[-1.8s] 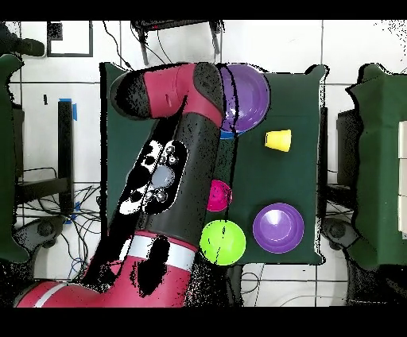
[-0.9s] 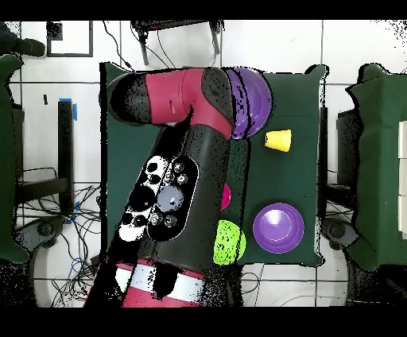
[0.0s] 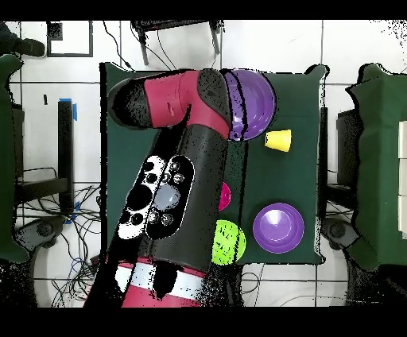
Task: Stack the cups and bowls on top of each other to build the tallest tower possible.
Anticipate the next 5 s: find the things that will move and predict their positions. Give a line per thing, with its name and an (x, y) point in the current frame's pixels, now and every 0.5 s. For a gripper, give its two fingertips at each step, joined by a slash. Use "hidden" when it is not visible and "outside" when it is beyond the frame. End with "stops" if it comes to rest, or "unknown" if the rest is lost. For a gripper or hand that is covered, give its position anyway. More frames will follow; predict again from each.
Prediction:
large purple bowl: (238, 105) (233, 105) (231, 105) (230, 103) (230, 103) (230, 104) (228, 101) (227, 98) stops
gripper: (213, 94)/(213, 94) (208, 94)/(208, 94) (205, 96)/(205, 96) (204, 93)/(204, 93) (205, 94)/(205, 94) (205, 95)/(205, 95) (204, 93)/(204, 93) (201, 89)/(201, 89) stops

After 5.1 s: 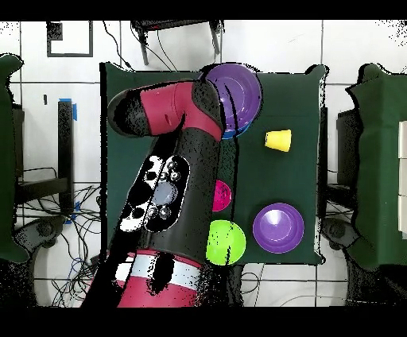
large purple bowl: (227, 97) (229, 96) (232, 98) (233, 99) (232, 101) (230, 107) (228, 110) (226, 113) (223, 116) (220, 124) (218, 130)
gripper: (201, 88)/(201, 88) (202, 87)/(202, 87) (205, 90)/(205, 90) (207, 92)/(207, 92) (206, 92)/(206, 92) (206, 100)/(206, 100) (203, 104)/(203, 104) (200, 106)/(200, 106) (194, 105)/(207, 104) (197, 105)/(209, 104) (199, 104)/(212, 104)

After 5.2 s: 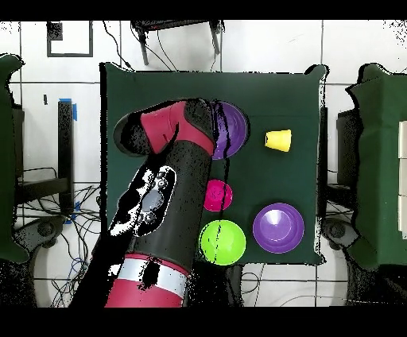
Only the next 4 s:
large purple bowl: (218, 130) (218, 128) (224, 127) (238, 126) (258, 109) (265, 84) (240, 65) hidden hidden
large blue bowl: hidden hidden hidden hidden hidden (272, 84) (289, 97) (291, 102) (288, 95)
small blue bowl: hidden hidden hidden hidden hidden (258, 115) (261, 122) (264, 127) (264, 127)
light blue cup: hidden hidden hidden hidden hidden (245, 126) (246, 131) (247, 135) (247, 135)
yellow cup: (279, 141) (279, 141) (279, 141) (279, 141) (279, 141) (279, 141) (279, 145) (278, 154) (278, 159)
gripper: (200, 104)/(212, 104) (200, 101)/(213, 101) (207, 101)/(219, 101) (225, 101)/(238, 101) (231, 101)/(244, 102) (224, 100)/(237, 101) (217, 96)/(230, 96) (216, 92)/(229, 91) (215, 90)/(229, 90)

